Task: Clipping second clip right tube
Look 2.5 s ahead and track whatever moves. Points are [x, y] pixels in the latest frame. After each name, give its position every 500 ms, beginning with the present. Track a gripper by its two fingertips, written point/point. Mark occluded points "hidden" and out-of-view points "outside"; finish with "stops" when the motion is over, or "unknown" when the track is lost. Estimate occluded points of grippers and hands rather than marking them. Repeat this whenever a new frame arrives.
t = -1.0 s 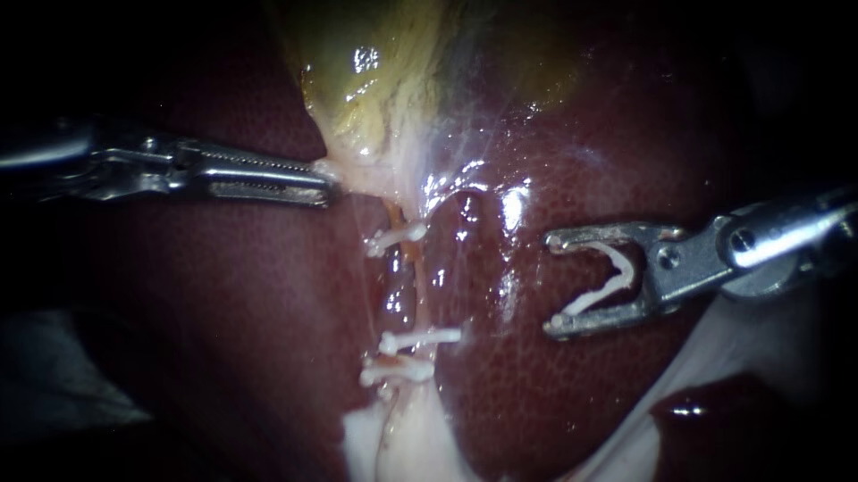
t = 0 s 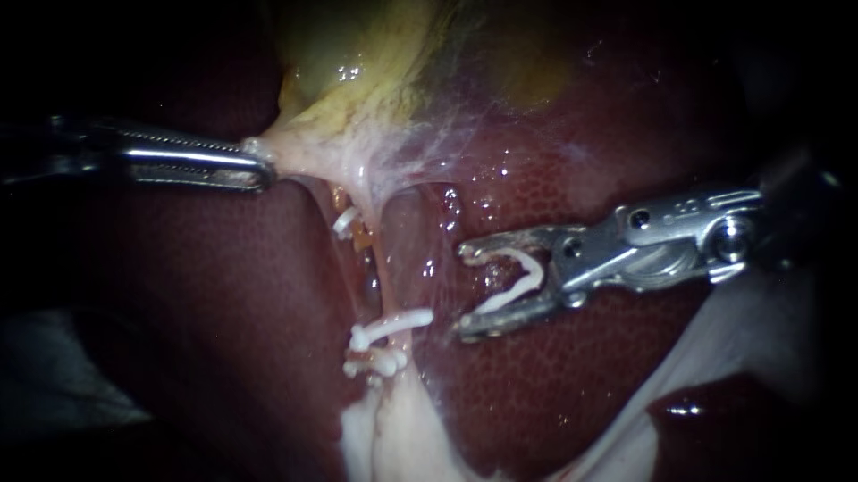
white surgical clip: [508, 285] [449, 298] [390, 311] [384, 330] stops
right gripper: [460, 250]/[457, 332] [404, 270]/[401, 341] [347, 289]/[345, 351] [336, 316]/[343, 369] [332, 332]/[336, 359] [337, 336]/[341, 355]

